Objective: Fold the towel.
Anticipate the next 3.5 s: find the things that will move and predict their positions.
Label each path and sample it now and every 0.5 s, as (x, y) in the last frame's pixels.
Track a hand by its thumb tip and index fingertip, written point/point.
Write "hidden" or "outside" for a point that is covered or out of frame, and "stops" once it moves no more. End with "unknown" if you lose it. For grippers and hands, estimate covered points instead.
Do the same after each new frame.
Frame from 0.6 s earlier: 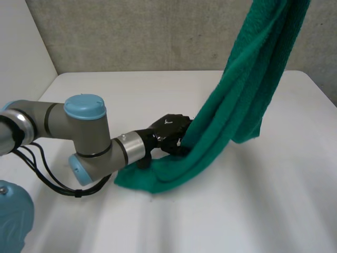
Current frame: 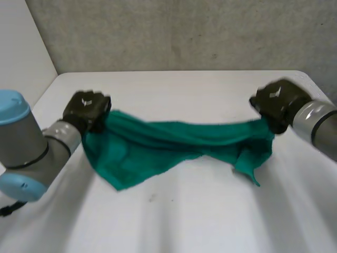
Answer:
green towel: (171, 145) (162, 90) (160, 71) (174, 146) (170, 108) (161, 21) (168, 135) (168, 135)
left robot hand: (103, 125)/(108, 112) (86, 83)/(85, 68) (82, 76)/(78, 62) (92, 166)/(94, 154) (80, 129)/(81, 116) (71, 31)/(67, 15) (102, 152)/(105, 134) (77, 177)/(84, 137)
right robot hand: (267, 122)/(258, 111) (269, 70)/(263, 57) (262, 63)/(258, 51) (272, 162)/(265, 153) (292, 119)/(286, 108) (295, 15)/(294, 3) (262, 140)/(257, 129) (281, 141)/(276, 133)

